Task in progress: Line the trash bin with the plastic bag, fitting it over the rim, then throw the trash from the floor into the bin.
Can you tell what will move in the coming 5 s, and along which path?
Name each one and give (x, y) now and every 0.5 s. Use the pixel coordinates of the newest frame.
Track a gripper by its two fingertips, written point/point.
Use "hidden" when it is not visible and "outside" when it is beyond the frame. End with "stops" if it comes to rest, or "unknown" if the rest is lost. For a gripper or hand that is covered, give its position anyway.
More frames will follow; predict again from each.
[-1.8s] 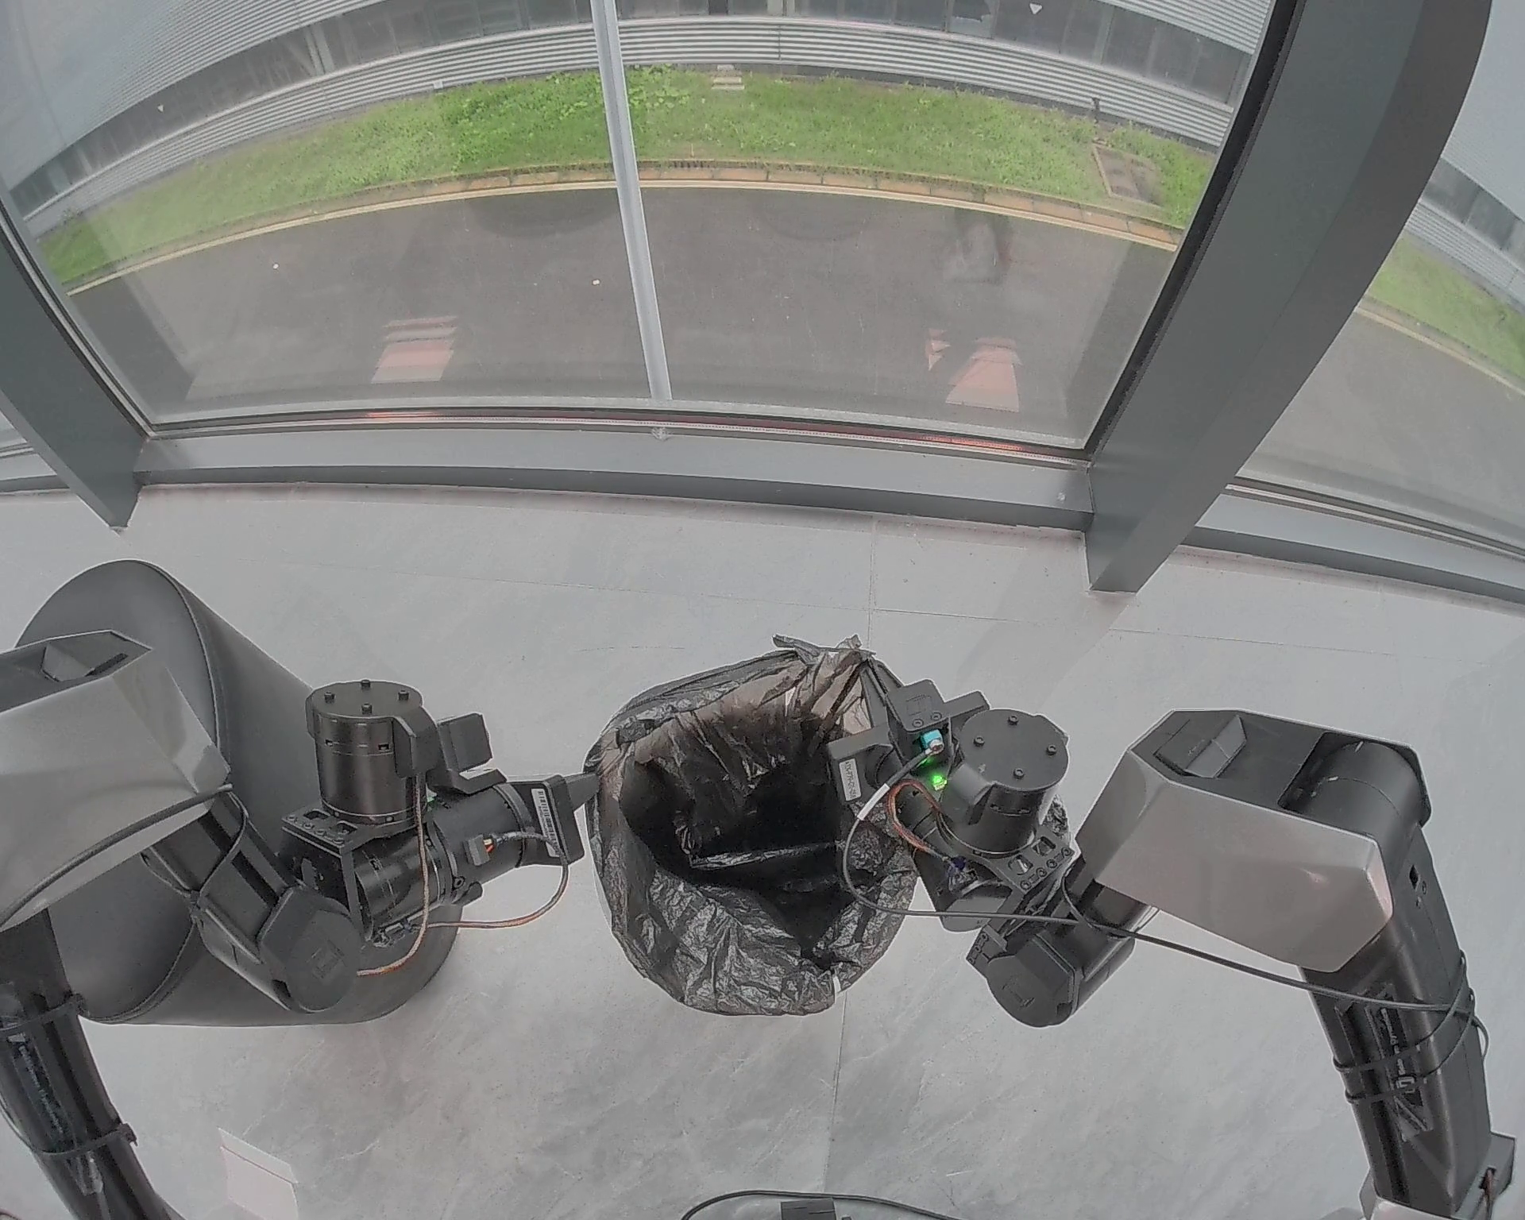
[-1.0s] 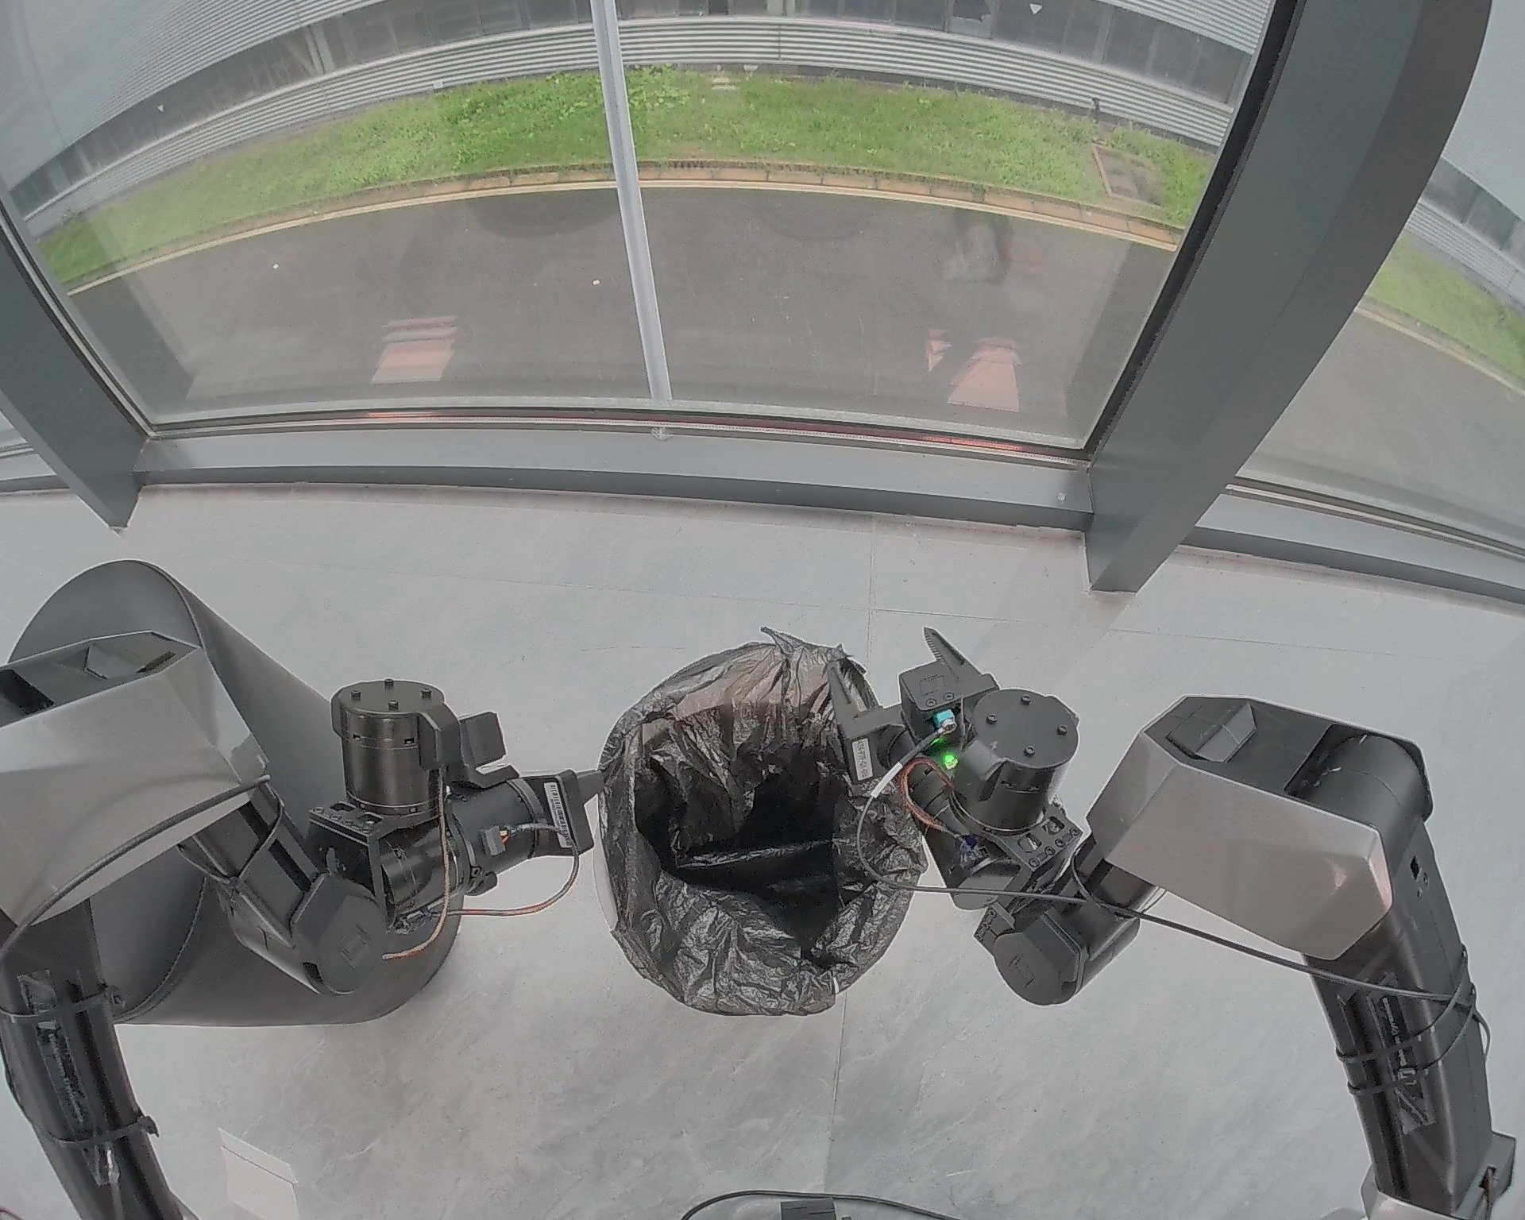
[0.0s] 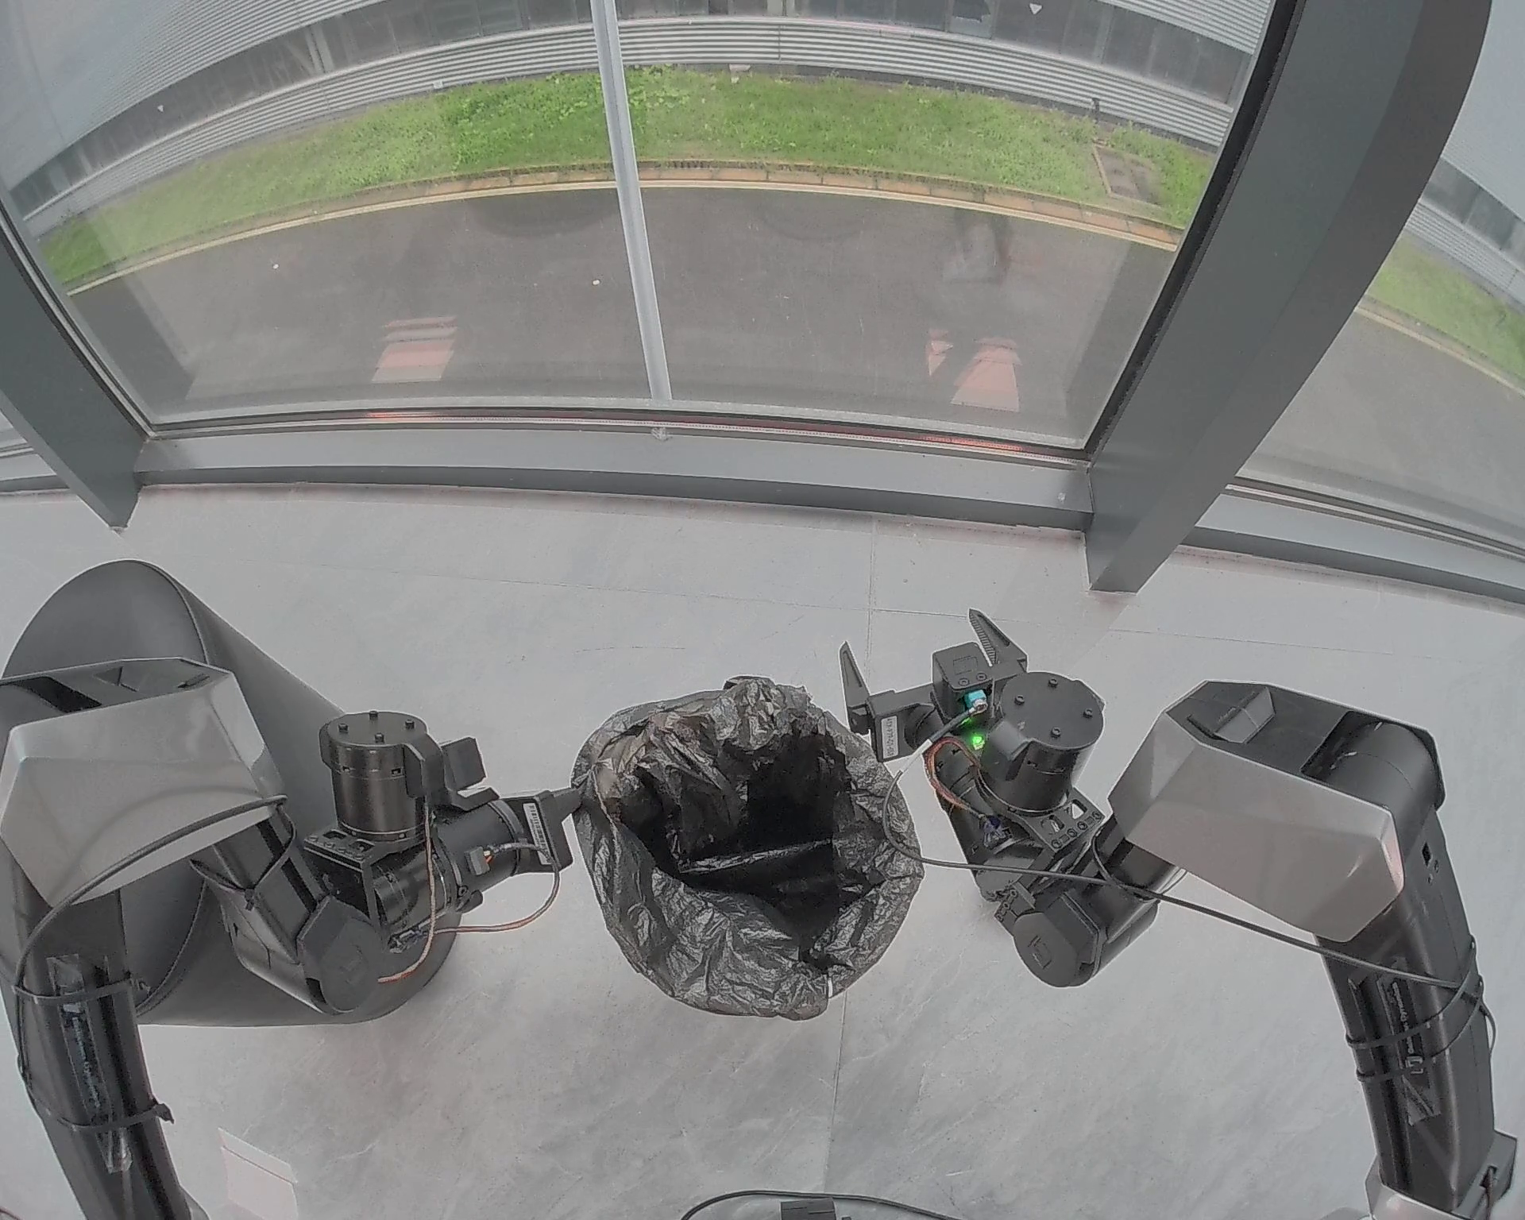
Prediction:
black plastic bin liner: (751, 846) (751, 853) (753, 855) (754, 858) (751, 860) (751, 860) (751, 860) (751, 860) (756, 858) (781, 842) (788, 817)
round trash bin: (753, 855) (753, 855) (753, 855) (755, 858) (755, 860) (755, 860) (755, 860) (755, 860) (761, 858) (783, 843) (791, 820)
robot's left gripper: (574, 807)/(578, 807) (586, 851)/(590, 851) (595, 872)/(599, 872) (596, 883)/(599, 882) (582, 852)/(586, 851) (591, 816)/(596, 815) (716, 774)/(720, 773) (709, 766)/(712, 764) (692, 790)/(696, 789) (702, 829)/(707, 829) (717, 812)/(722, 812)
robot's right gripper: (851, 655)/(969, 624) (867, 644)/(985, 616) (873, 643)/(990, 615) (883, 644)/(998, 617) (885, 646)/(1001, 621) (883, 646)/(999, 621) (883, 652)/(998, 627) stops

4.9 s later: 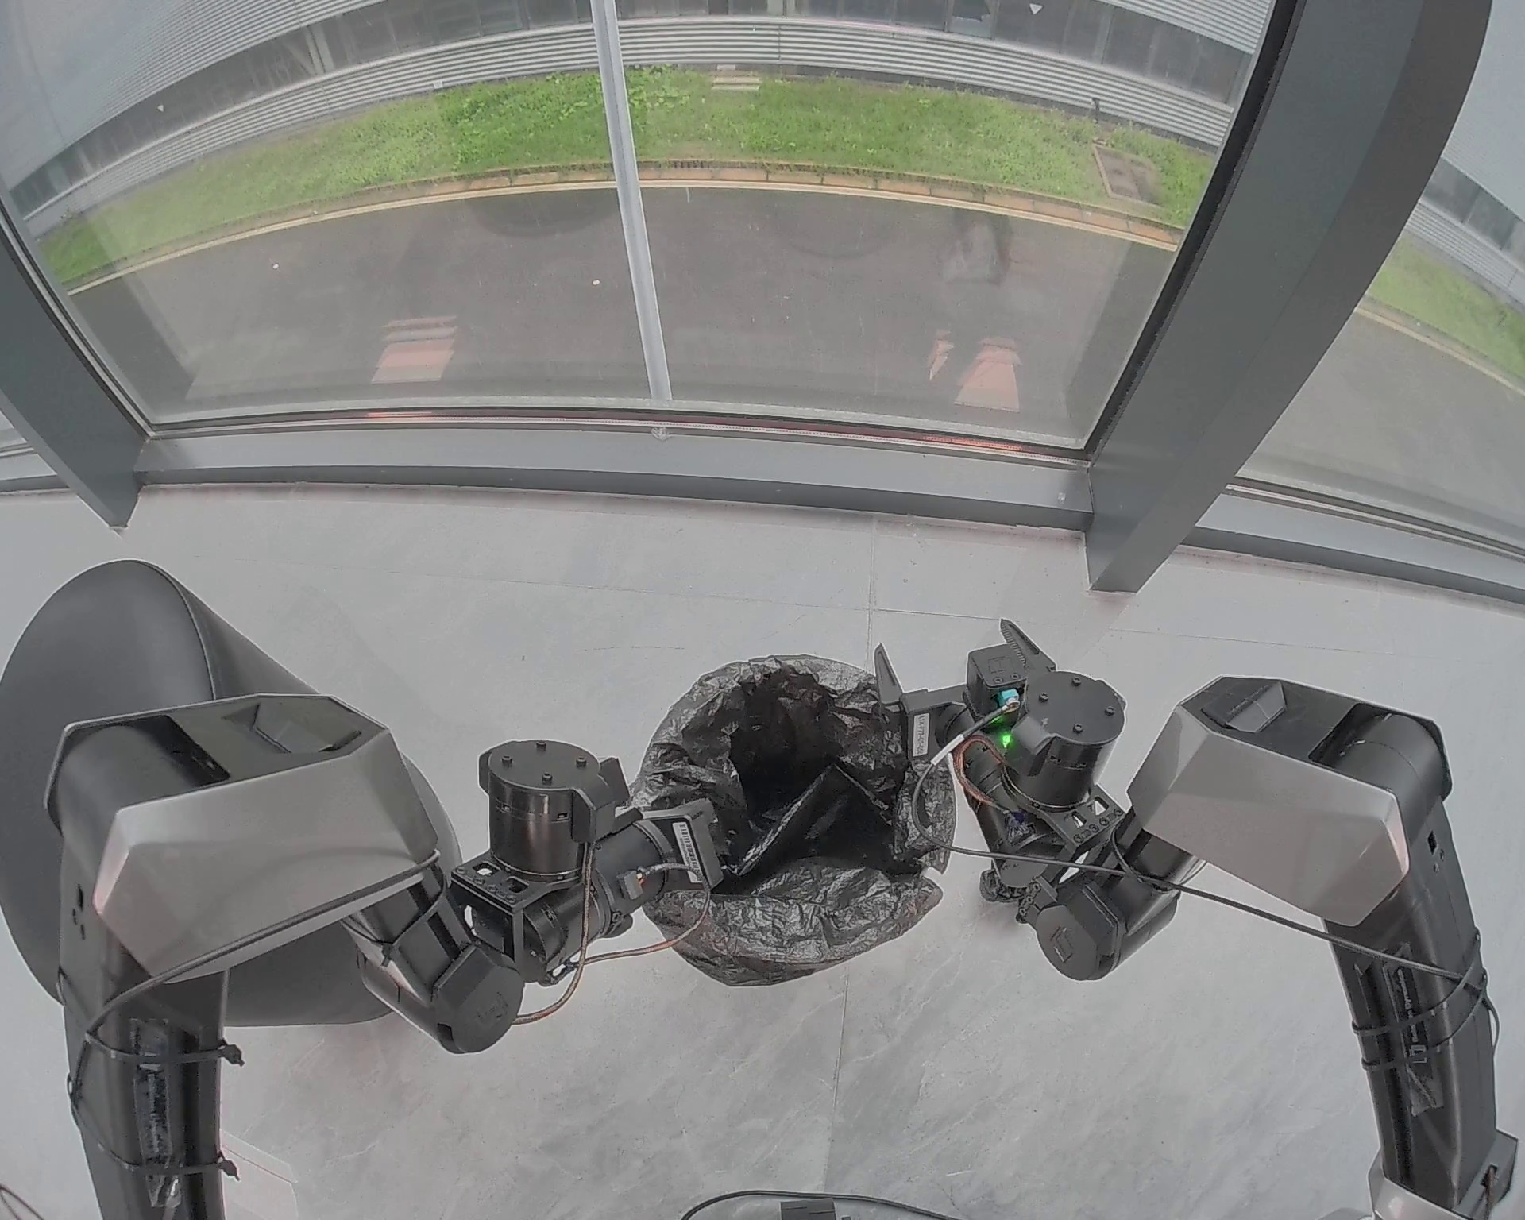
crumpled white and black plastic trash: (1015, 834) (1015, 834) (1015, 834) (1015, 834) (1015, 834) (1015, 834) (1015, 834) (1028, 828) (1030, 793) (1047, 683) (944, 686)
robot's left gripper: (707, 820)/(712, 820) (697, 750)/(702, 749) (417, 652)/(421, 650) (343, 635)/(347, 633) (348, 648)/(352, 647) (345, 646)/(349, 644) (352, 657)/(356, 655) (359, 668)/(363, 666) (360, 669)/(364, 668) (359, 670)/(363, 668) (353, 650)/(356, 648)
robot's right gripper: (885, 656)/(1000, 634) (901, 662)/(1016, 640) (977, 684)/(1083, 655) (976, 699)/(1072, 669) (1001, 753)/(1089, 723) (992, 791)/(1077, 757) (992, 788)/(1074, 755) (1007, 788)/(1060, 766) (1029, 752)/(1035, 750) (1050, 608)/(1058, 607) (947, 610)/(957, 607)

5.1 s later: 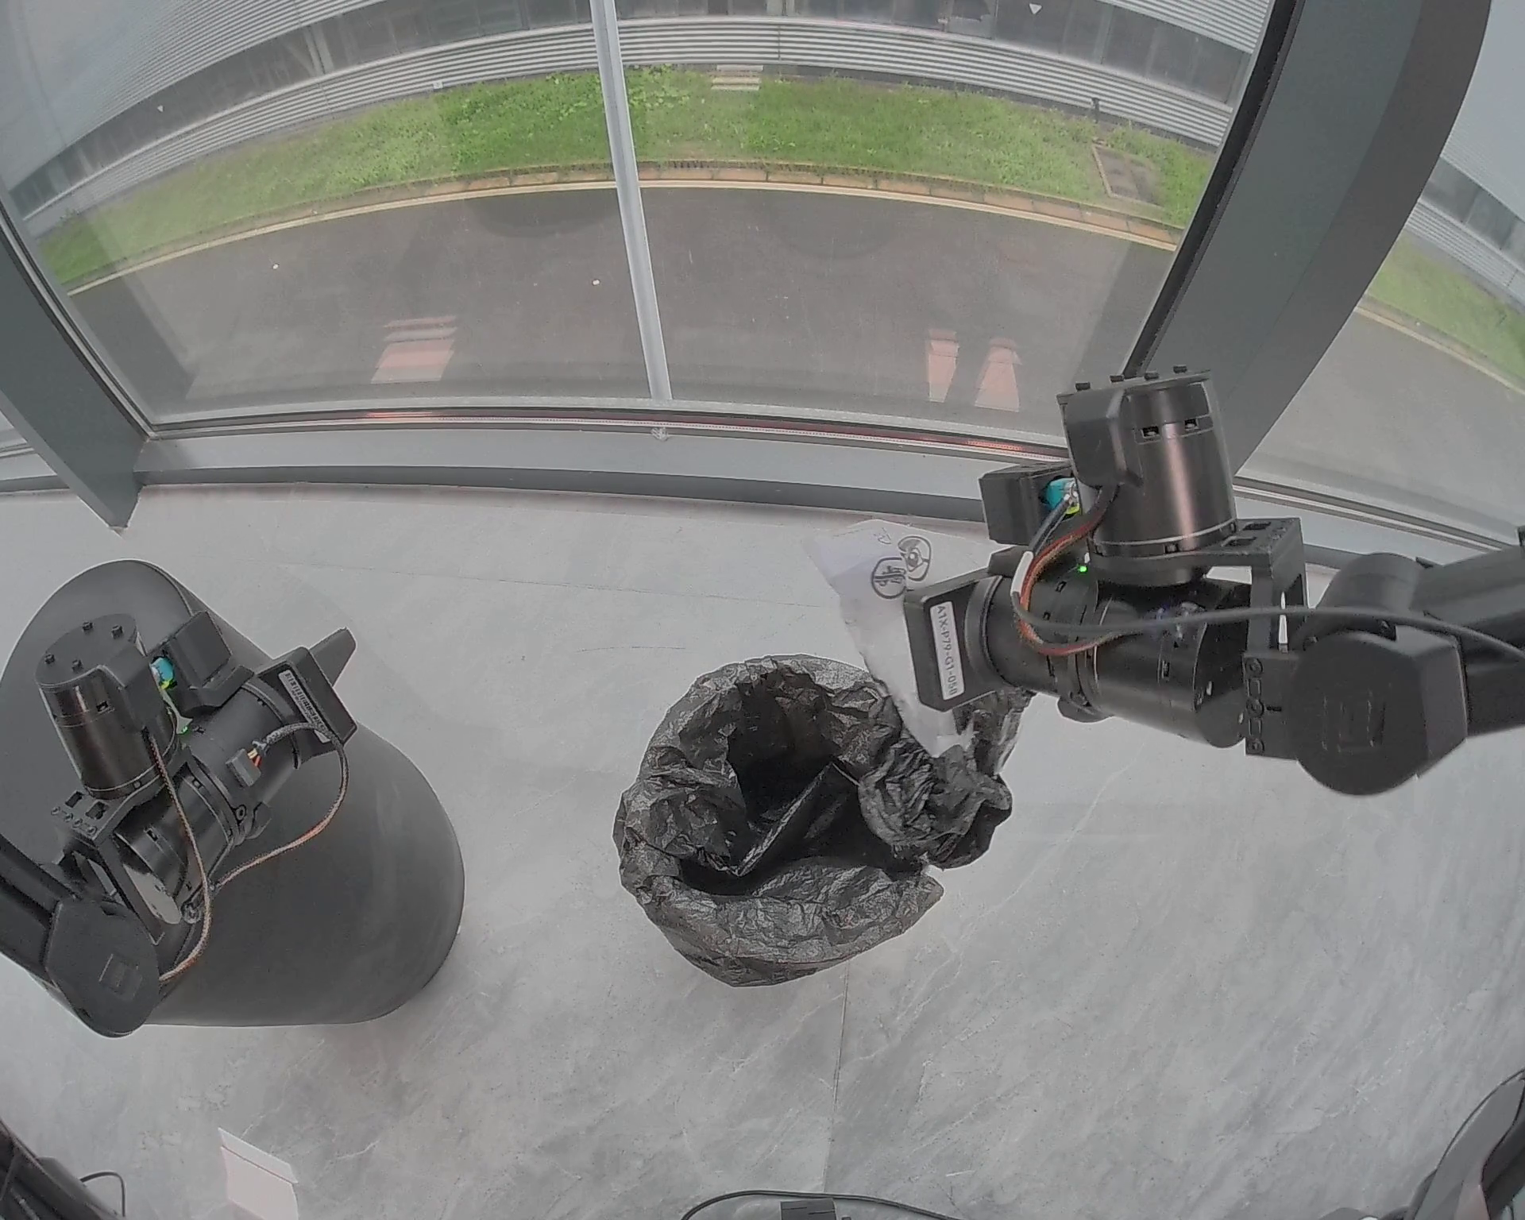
black plastic bin liner: (784, 817) (784, 817) (784, 817) (784, 817) (784, 817) (784, 817) (784, 817) (794, 837) (844, 929) (872, 980) (862, 950)
round trash bin: (786, 820) (786, 820) (786, 820) (786, 820) (786, 820) (786, 820) (786, 820) (796, 838) (844, 926) (872, 974) (862, 946)
crumpled white and black plastic trash: (917, 693) (798, 648) (743, 732) (755, 747) (754, 779) (768, 809) (773, 818) (788, 847) (838, 927) (863, 959) (855, 933)
robot's left gripper: (354, 652)/(358, 650) (363, 668)/(367, 666) (366, 672)/(370, 671) (367, 673)/(371, 671) (368, 673)/(372, 672) (369, 675)/(373, 673) (372, 678)/(376, 677) (376, 677)/(380, 675) (386, 674)/(389, 673) stops
robot's right gripper: (913, 606)/(924, 602) (819, 563)/(832, 561) (752, 684)/(763, 680) (785, 681)/(796, 677) (720, 696)/(855, 658) (729, 733)/(859, 690) (746, 747)/(866, 719) (763, 891)/(869, 865) (840, 1025)/(932, 982) (866, 1057)/(952, 1009) (832, 990)/(919, 939)

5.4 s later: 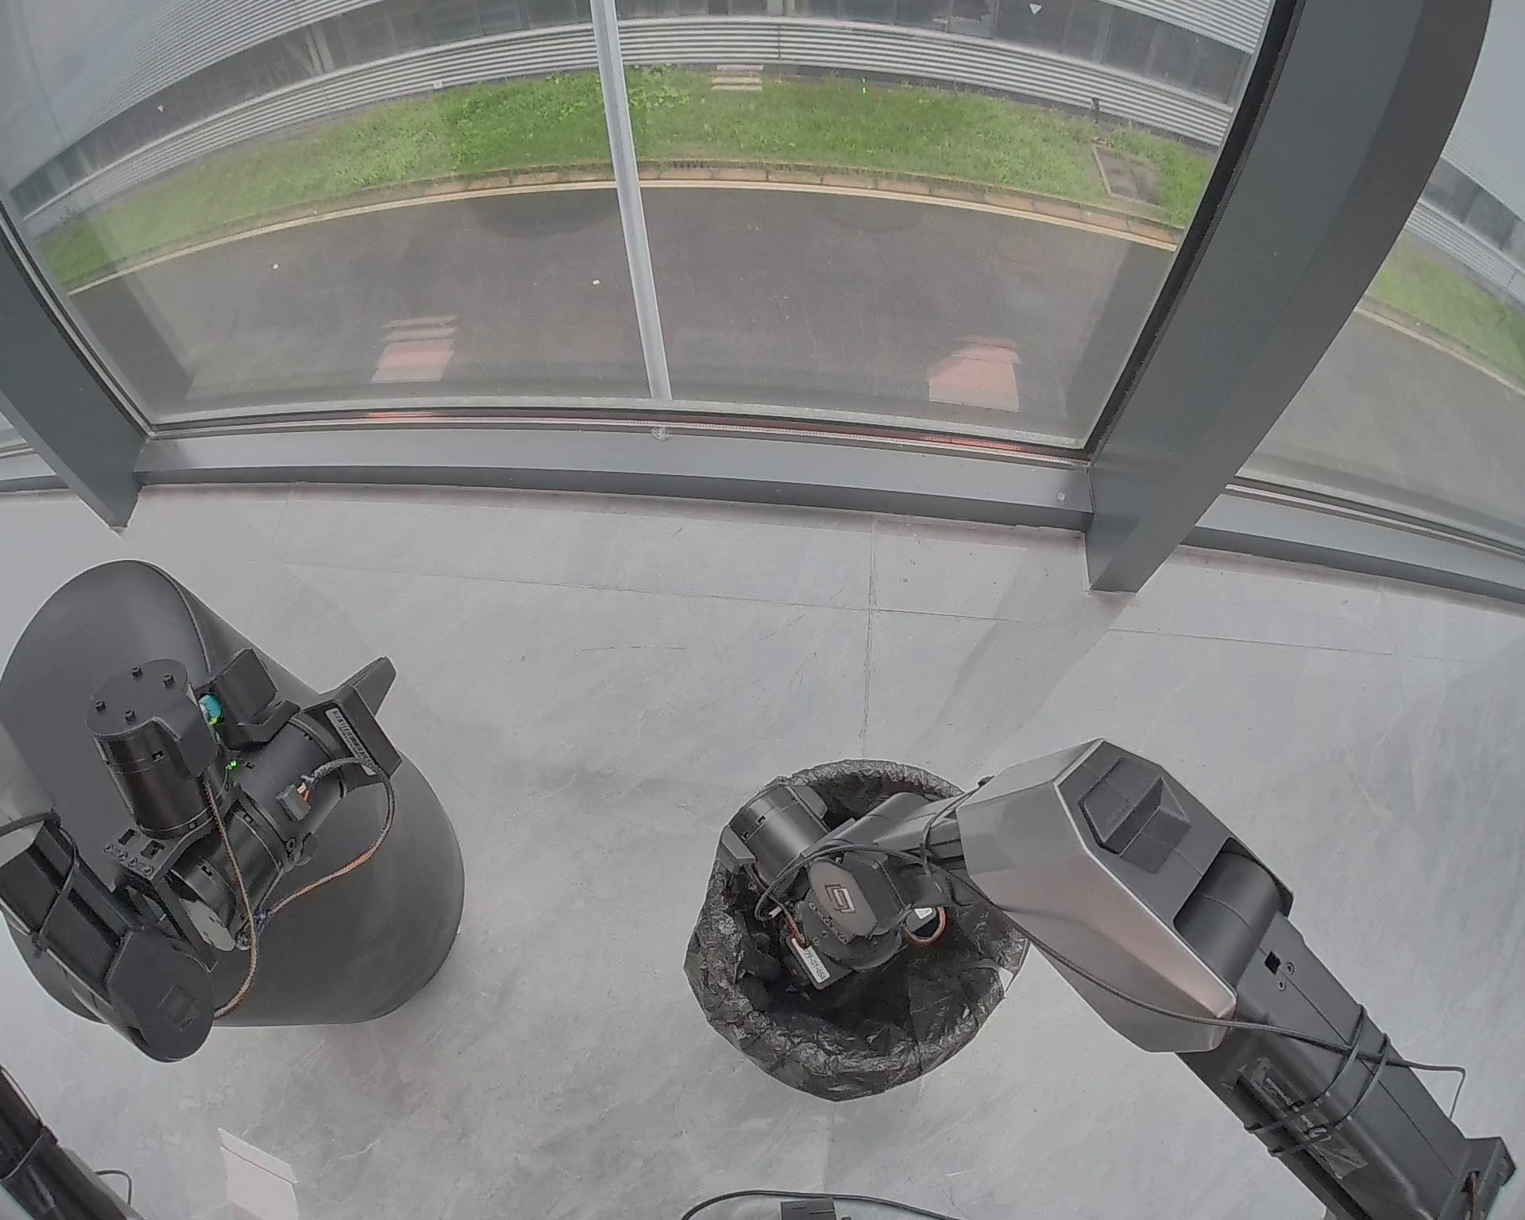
black plastic bin liner: (858, 929) (858, 929) (866, 918) (874, 907) stops
crumpled white and black plastic trash: (853, 917) (853, 920) (861, 908) (869, 896) stops
robot's left gripper: (394, 680)/(398, 679) (399, 682)/(403, 680) (393, 672)/(397, 671) (351, 631)/(356, 630) (253, 608)/(259, 608) (80, 713)/(85, 713) outside outside (58, 1024)/(62, 1025) (123, 1061)/(127, 1063) (84, 1045)/(88, 1046)
robot's right gripper: (822, 965)/(913, 908) (815, 887)/(916, 827) (818, 786)/(930, 713) (934, 673)/(1060, 594) (1346, 715)/(1440, 603) outside outside outside (1523, 962)/outside (1458, 1005)/outside (1459, 1003)/outside

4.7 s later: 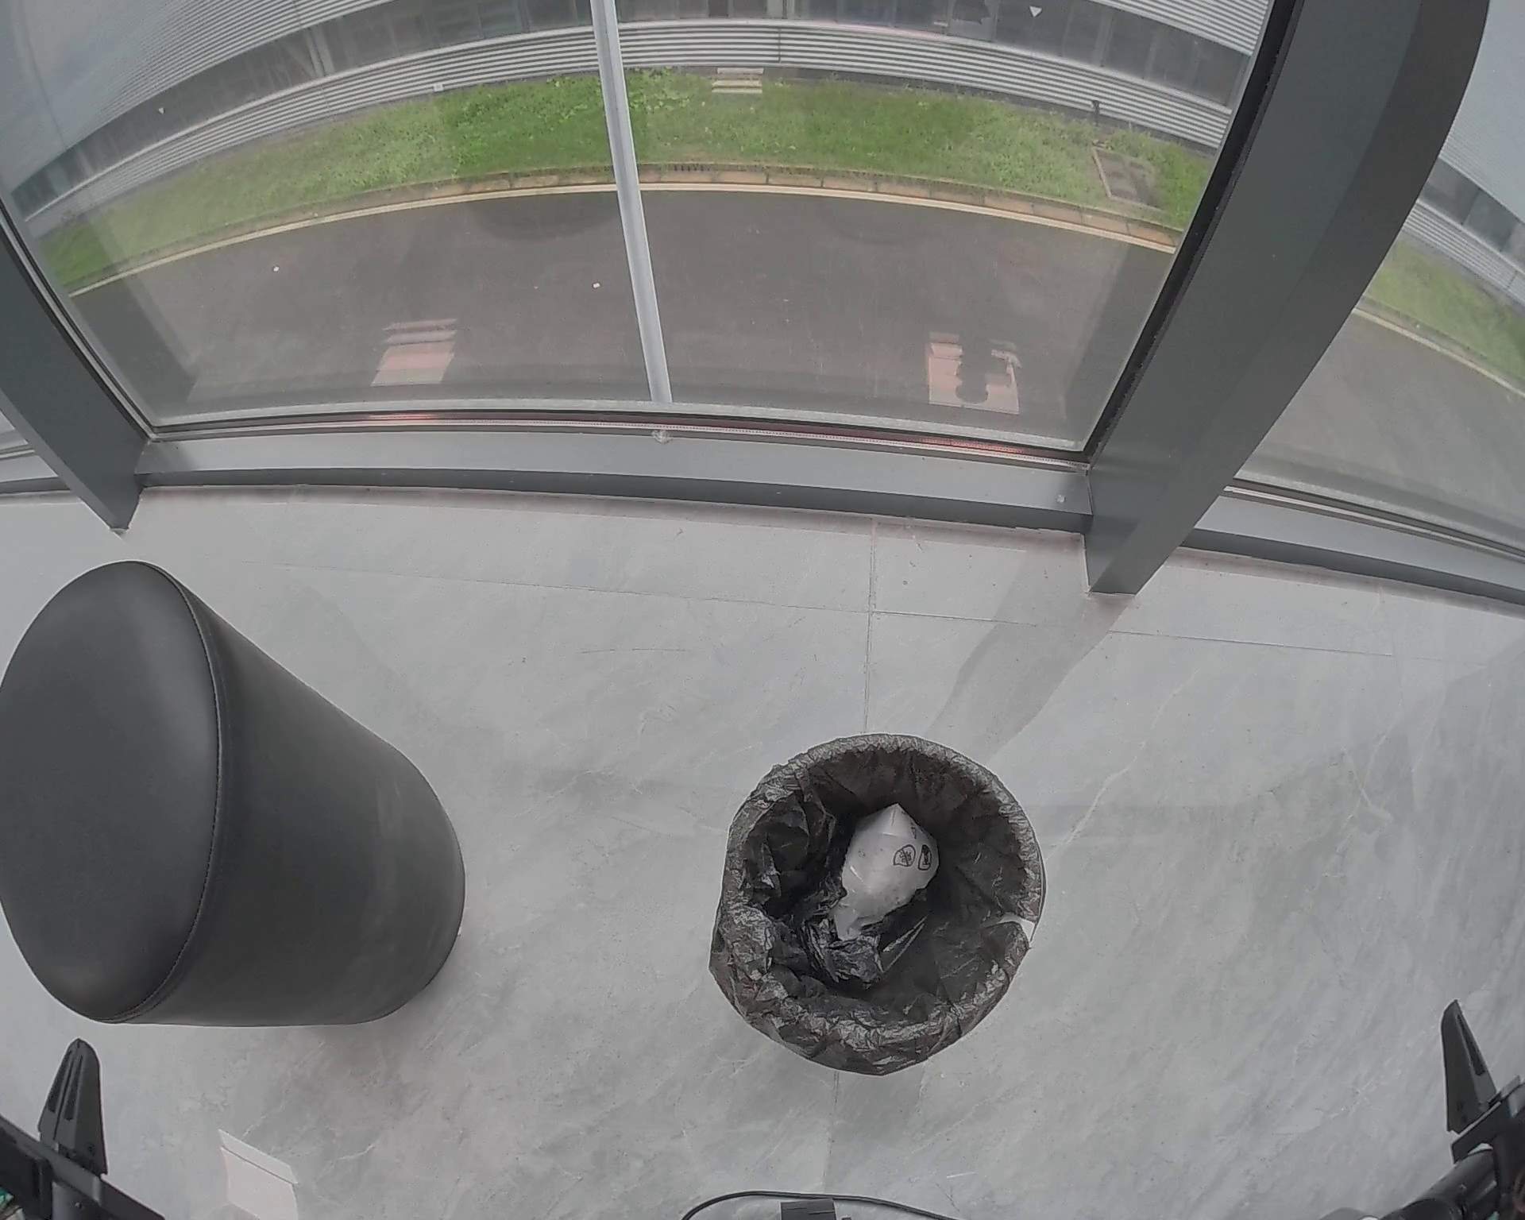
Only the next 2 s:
robot's right gripper: (1458, 1005)/outside (1460, 1002)/outside (1457, 1005)/outside (1435, 1029)/(1516, 967) (1437, 1025)/(1519, 966)

